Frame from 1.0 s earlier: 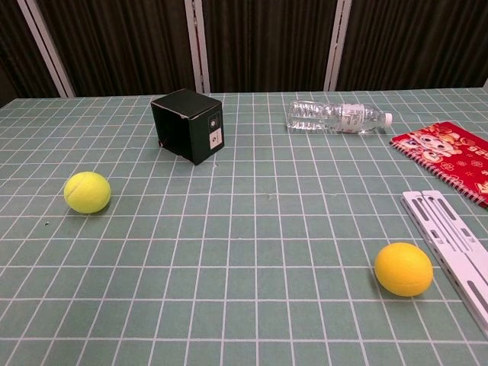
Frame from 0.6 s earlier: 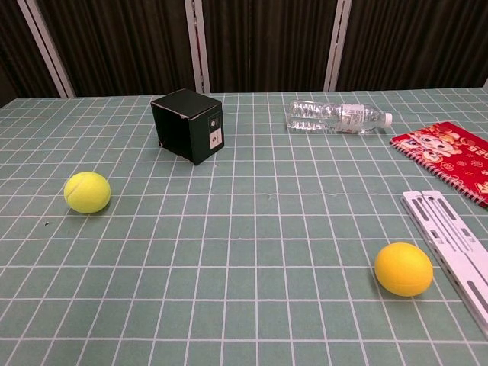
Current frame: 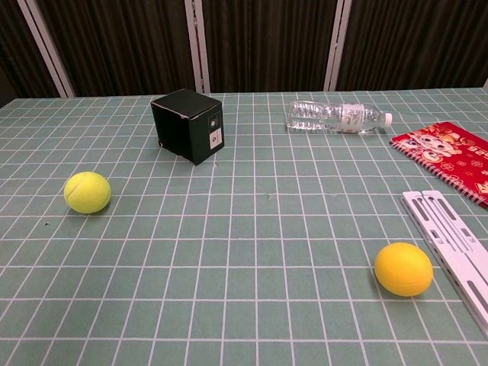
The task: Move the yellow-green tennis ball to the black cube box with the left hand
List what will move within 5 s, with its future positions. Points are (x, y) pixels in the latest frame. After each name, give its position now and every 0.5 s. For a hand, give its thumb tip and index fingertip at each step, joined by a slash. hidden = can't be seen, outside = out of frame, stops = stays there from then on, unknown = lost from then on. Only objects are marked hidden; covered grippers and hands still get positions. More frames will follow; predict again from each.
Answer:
yellow-green tennis ball: (87, 192) (87, 192) (87, 192) (90, 189) (105, 180) (110, 178) (125, 170) (143, 165) (153, 160) (157, 156) (166, 149)
silver and black robot hand: outside (34, 267)/(34, 244) (51, 259)/(50, 239) (69, 249)/(66, 231) (79, 241)/(78, 225) (86, 234)/(83, 219) (102, 229)/(99, 214) (98, 217)/(94, 203) (128, 216)/(124, 202) (134, 205)/(131, 191) (145, 192)/(141, 179)

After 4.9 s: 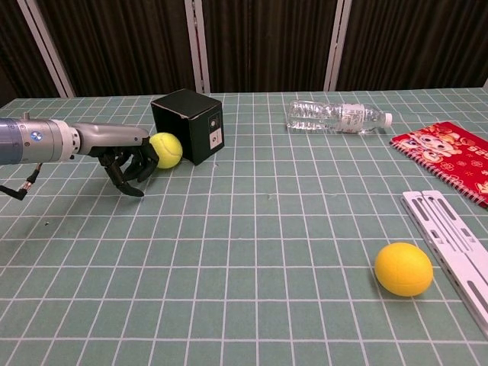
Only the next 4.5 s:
yellow-green tennis ball: (164, 150) (171, 144) (176, 139) (181, 135) (183, 132) (182, 133) (184, 132) (196, 127) stops
silver and black robot hand: (143, 194)/(140, 181) (150, 185)/(146, 171) (156, 178)/(152, 164) (157, 171)/(154, 158) (155, 166)/(157, 153) (150, 169)/(154, 155) (151, 171)/(164, 152) (152, 172)/(181, 142) (150, 175)/(181, 134) (114, 189)/(151, 134)

